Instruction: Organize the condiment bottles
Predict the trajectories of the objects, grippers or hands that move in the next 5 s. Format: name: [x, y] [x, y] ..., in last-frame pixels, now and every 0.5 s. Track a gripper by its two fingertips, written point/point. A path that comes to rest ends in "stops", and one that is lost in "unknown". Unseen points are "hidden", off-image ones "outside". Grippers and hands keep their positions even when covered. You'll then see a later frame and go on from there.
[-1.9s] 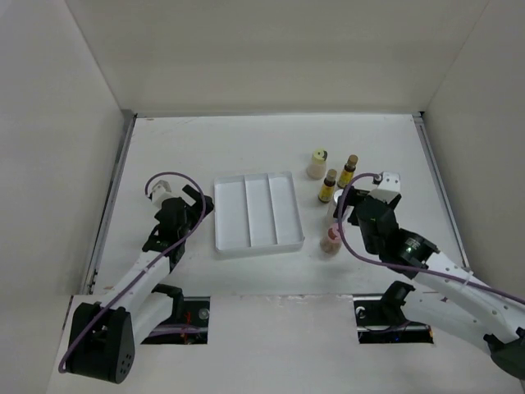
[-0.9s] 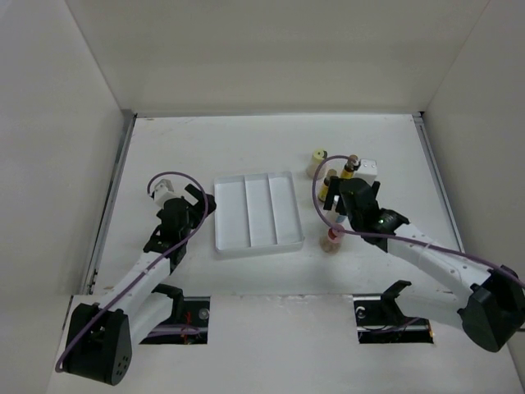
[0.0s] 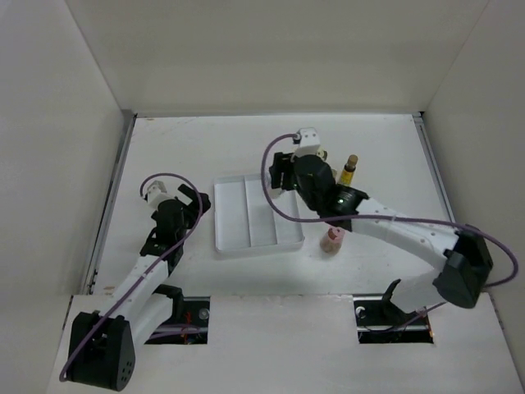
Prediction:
silver-lidded white shaker: [277, 181] [230, 187] stops
pink-lidded spice jar: [332, 239] [332, 239] [332, 239] [332, 239] [330, 231] [261, 224] [233, 225] stops
yellow-labelled brown bottle: [328, 185] [328, 185] [328, 185] [328, 185] [328, 185] [328, 185] [328, 185] [328, 185] [327, 184] [321, 181] [277, 183]
robot's left gripper: [187, 212]/[206, 195] [178, 221]/[195, 201] stops
robot's right gripper: [270, 168]/[290, 164] [219, 182]/[236, 174] [238, 179]/[265, 168] [324, 221]/[353, 223] [331, 226]/[347, 227] [246, 207]/[262, 201] [221, 226]/[240, 215] [275, 179]/[301, 175] [322, 175]/[341, 177] [323, 173]/[332, 174] [261, 166]/[271, 164]

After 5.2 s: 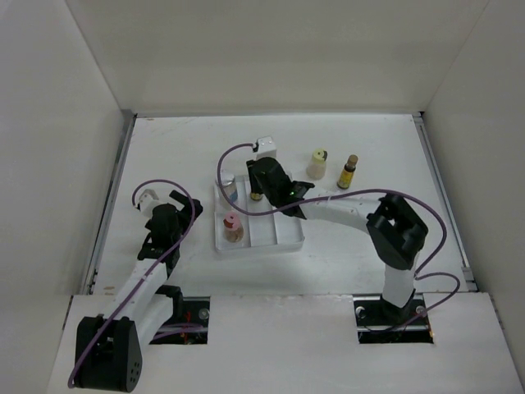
yellow-lidded cream spice jar: [317, 164] [317, 164] hidden hidden [274, 185] [263, 206] stops
yellow-labelled brown bottle: [348, 172] [348, 172] [348, 172] [348, 172] [348, 172] [348, 172] [348, 172] [348, 172] [335, 173] [302, 192] [266, 223]
robot's right gripper: [252, 175]/[262, 173] [245, 175]/[268, 168] [301, 150]/[327, 151] [310, 153]/[326, 154] [287, 169]/[303, 168] [259, 199]/[273, 195] [270, 179]/[296, 176] [347, 155]/[371, 163] [349, 160]/[358, 163] [298, 177]/[308, 175] [259, 216]/[268, 212]

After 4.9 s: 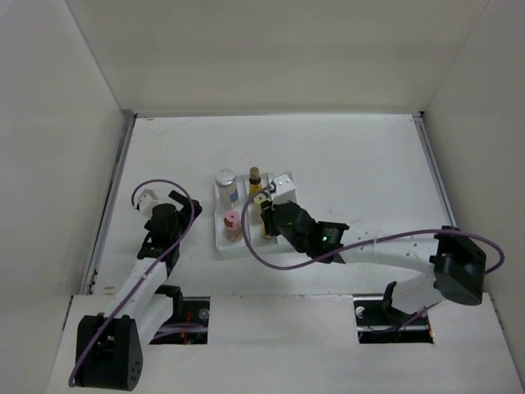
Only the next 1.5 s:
robot's right gripper: [261, 213]/[270, 209] [244, 221]/[268, 209] [324, 171]/[350, 176] [343, 182]/[365, 192]

